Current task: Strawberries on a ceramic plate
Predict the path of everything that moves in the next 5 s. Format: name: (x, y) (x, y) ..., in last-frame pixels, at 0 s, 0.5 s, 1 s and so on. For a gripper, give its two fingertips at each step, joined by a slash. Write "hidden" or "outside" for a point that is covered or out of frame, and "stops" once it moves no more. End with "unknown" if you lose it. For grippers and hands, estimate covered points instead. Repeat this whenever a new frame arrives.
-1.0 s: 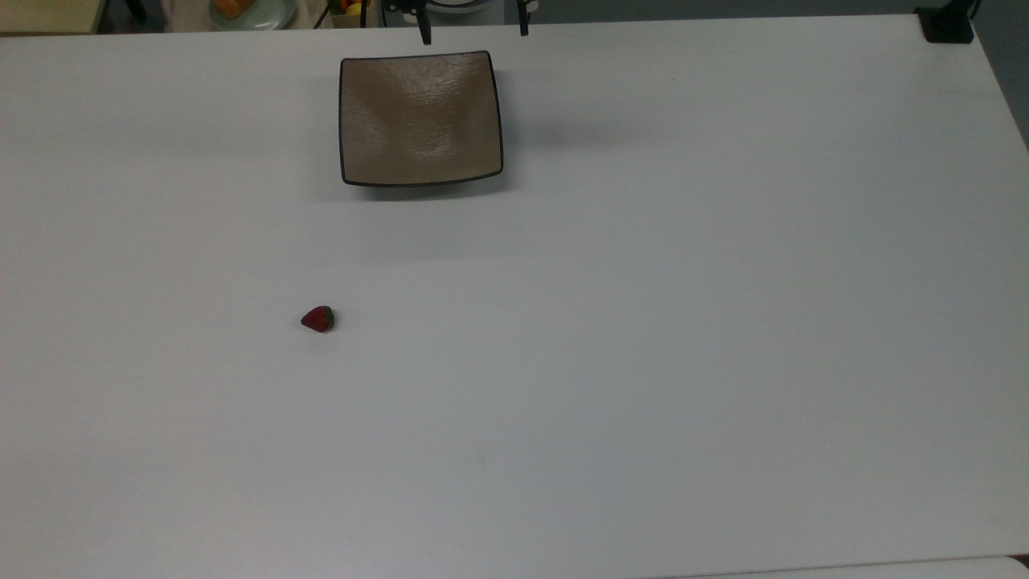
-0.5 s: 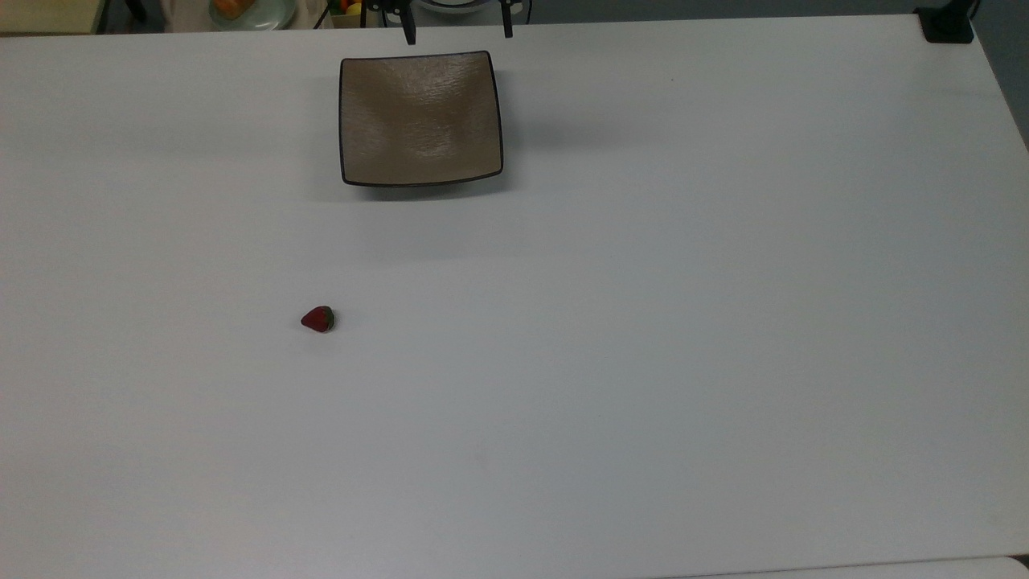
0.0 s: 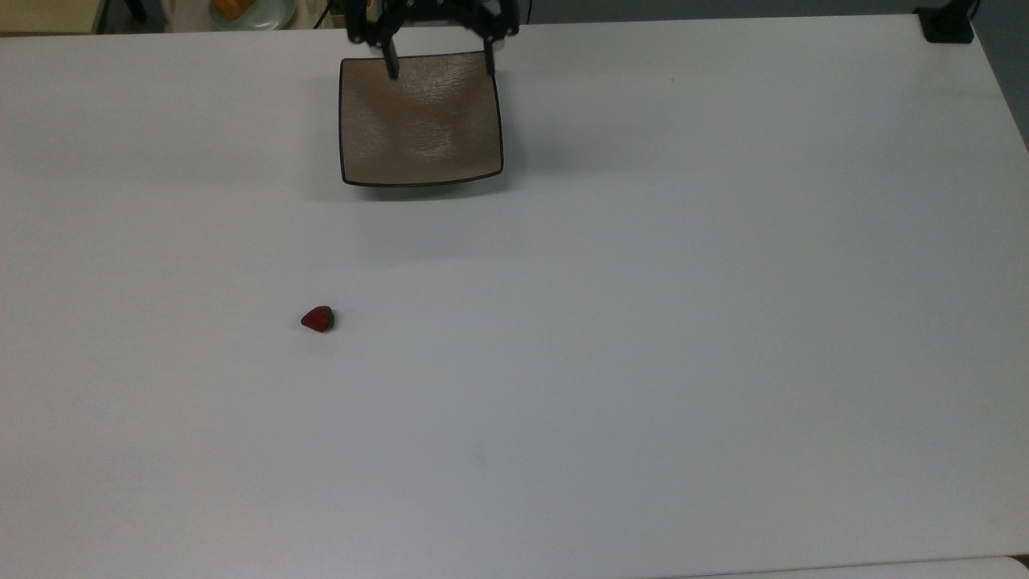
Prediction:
red strawberry: (318, 318) (318, 318) (318, 318) (318, 318) (318, 318) (318, 318) (315, 318) (307, 314) (299, 215) (357, 125) (405, 61)
gripper: (398, 71)/(486, 66) (338, 171)/(422, 176) (299, 238)/(380, 248) (262, 290)/(339, 303) (271, 308)/(344, 320) (277, 312)/(343, 321) (301, 319)/(331, 322) (294, 315)/(325, 318) (283, 217)/(318, 220) (350, 127)/(385, 126) (394, 61)/(427, 56)

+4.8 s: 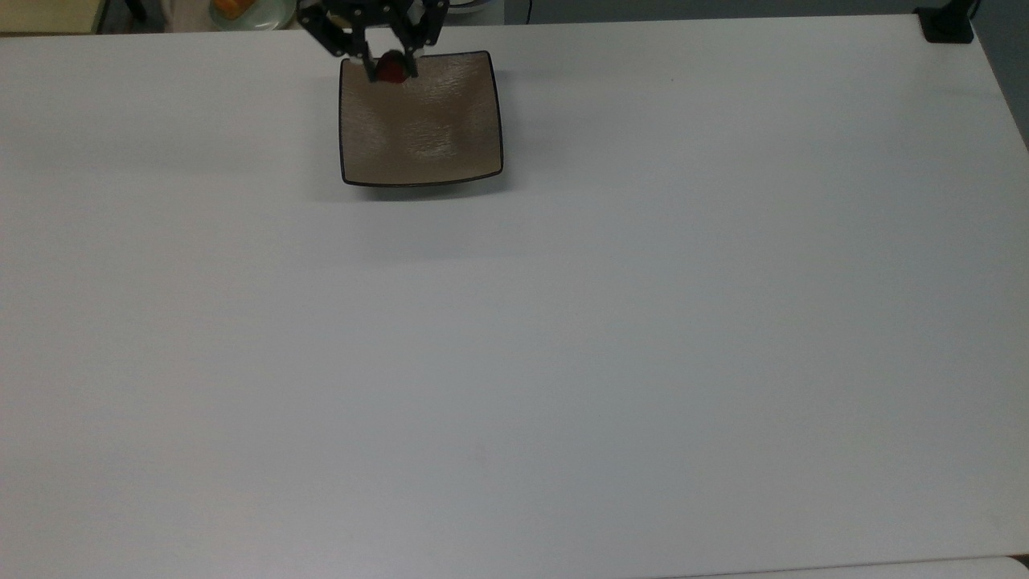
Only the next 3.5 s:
red strawberry: (392, 68) (423, 55) (422, 91) (422, 114) (418, 130) stops
gripper: (376, 73)/(410, 68) (406, 61)/(436, 56) (407, 98)/(435, 93) (409, 122)/(435, 118) (399, 127)/(446, 118) (397, 105)/(470, 91) (392, 45)/(480, 41) (390, 25)/(485, 22)

